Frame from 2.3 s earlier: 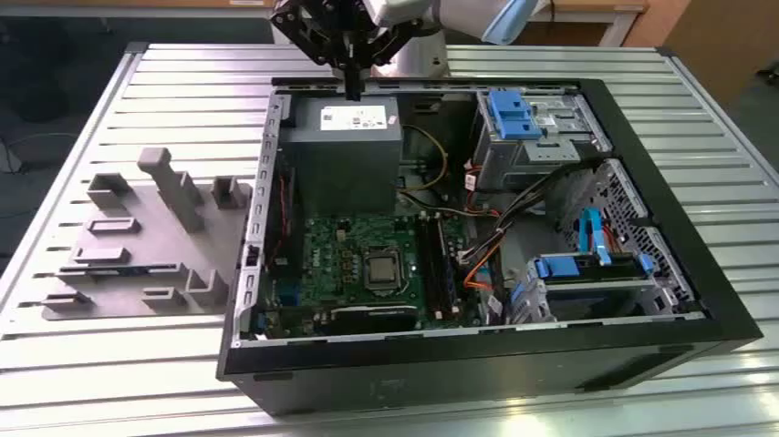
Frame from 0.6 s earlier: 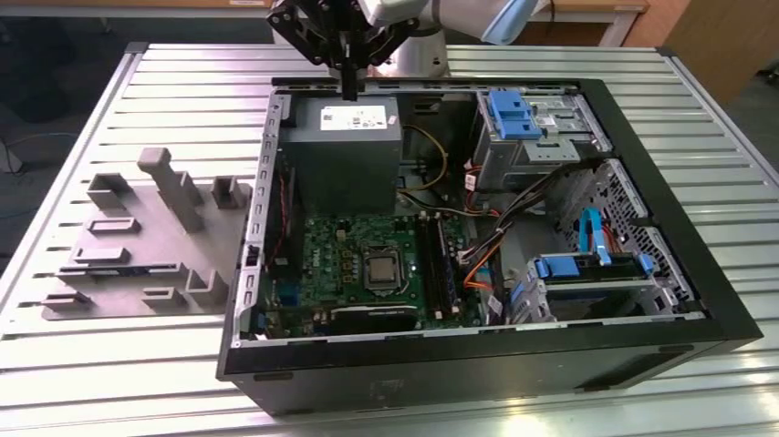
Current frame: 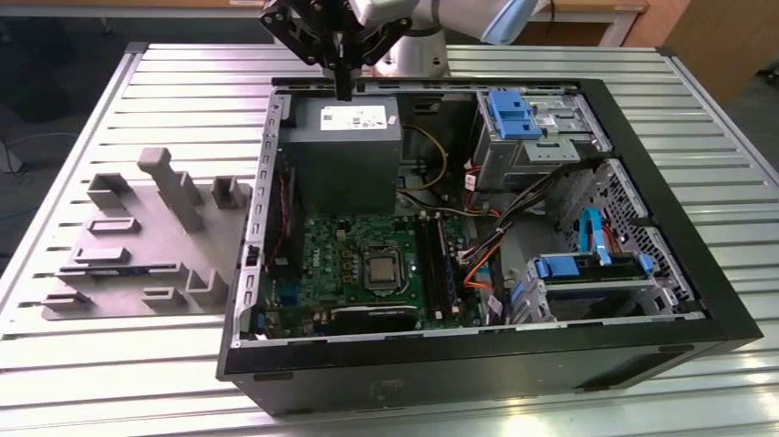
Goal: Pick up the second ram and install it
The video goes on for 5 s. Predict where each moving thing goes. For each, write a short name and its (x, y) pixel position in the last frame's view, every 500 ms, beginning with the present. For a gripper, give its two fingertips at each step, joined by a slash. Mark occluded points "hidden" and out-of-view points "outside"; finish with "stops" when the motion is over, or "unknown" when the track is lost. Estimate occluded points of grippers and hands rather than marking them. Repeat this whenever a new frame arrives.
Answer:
gripper: (347, 116)/(347, 116) (342, 116)/(341, 116) (335, 116)/(335, 116) (326, 116)/(326, 116) (317, 116)/(316, 116) (308, 116)/(307, 116) (297, 117)/(297, 117) (286, 117)/(286, 117) (277, 117)/(276, 117) (267, 118)/(267, 118) (255, 118)/(255, 118)

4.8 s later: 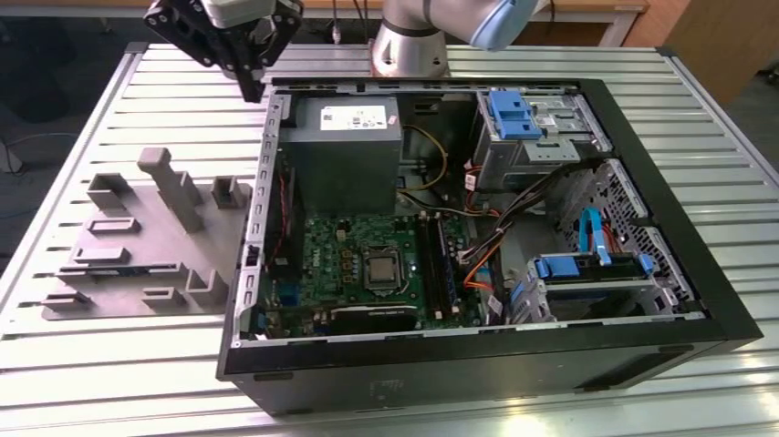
gripper: (261, 118)/(260, 118) (249, 119)/(248, 119) (238, 120)/(238, 120) (233, 124)/(232, 124) (226, 129)/(225, 129) (218, 133)/(217, 133) (209, 137)/(209, 137) (201, 141)/(200, 141) (191, 145)/(190, 145) (181, 149)/(180, 149) (170, 153)/(169, 153)

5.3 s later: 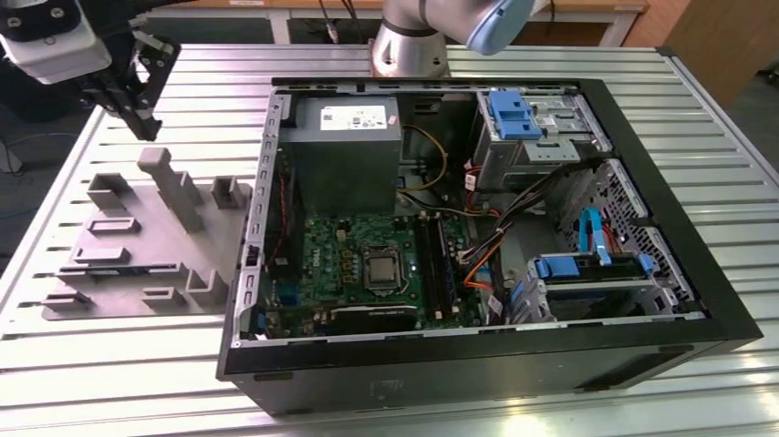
gripper: (163, 155)/(163, 155) (153, 160)/(152, 160) (144, 165)/(143, 165) (136, 170)/(135, 170) (127, 175)/(126, 175) (118, 181)/(118, 181) (112, 187)/(111, 187) (106, 192)/(106, 192) (102, 198)/(101, 198) (98, 202)/(97, 202) (93, 206)/(93, 206)

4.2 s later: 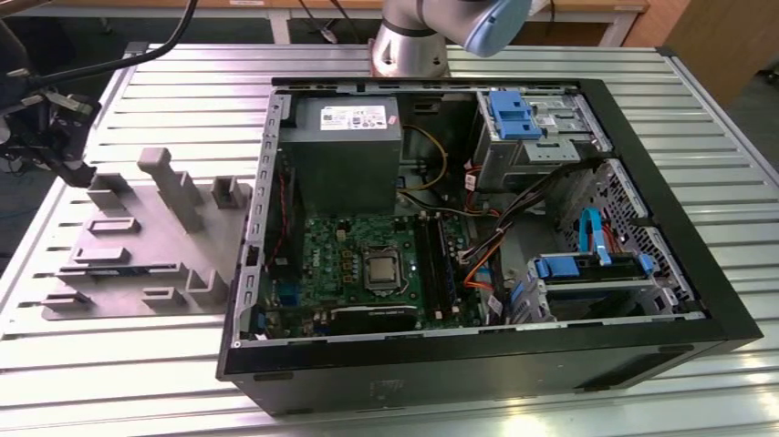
gripper: (100, 199)/(99, 199) (96, 204)/(95, 204) (91, 208)/(91, 208) (86, 212)/(86, 212) (82, 217)/(82, 217) (84, 222)/(84, 222) stops

